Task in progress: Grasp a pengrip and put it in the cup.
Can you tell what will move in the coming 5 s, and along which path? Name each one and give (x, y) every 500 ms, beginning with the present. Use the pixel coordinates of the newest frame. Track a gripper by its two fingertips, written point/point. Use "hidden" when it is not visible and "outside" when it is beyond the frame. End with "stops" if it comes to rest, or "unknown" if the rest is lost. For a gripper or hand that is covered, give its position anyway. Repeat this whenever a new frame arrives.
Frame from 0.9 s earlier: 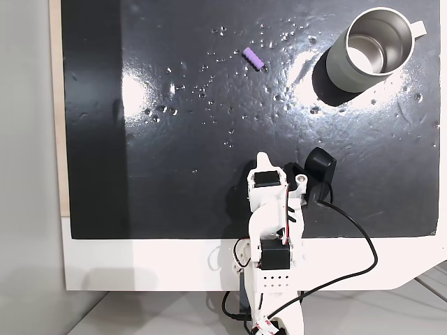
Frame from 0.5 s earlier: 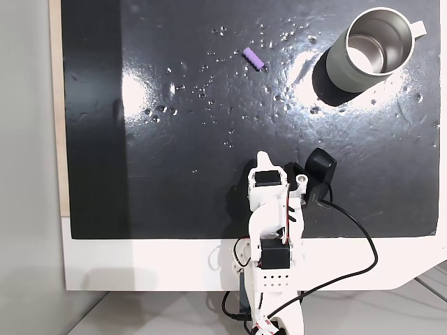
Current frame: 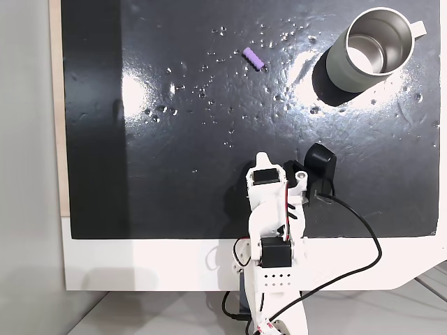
purple pen grip: (254, 59) (254, 59) (254, 59) (254, 59) hidden hidden hidden hidden (300, 46) (384, 54) (389, 35)
gripper: (268, 154)/(268, 154) (274, 129)/(274, 129) (278, 95)/(278, 95) (274, 67)/(278, 61) (261, 52)/(275, 31) (250, 60)/(266, 34) (252, 67)/(265, 47) (252, 67)/(253, 66) (308, 49)/(308, 48) (389, 53)/(390, 52) (396, 33)/(398, 31)

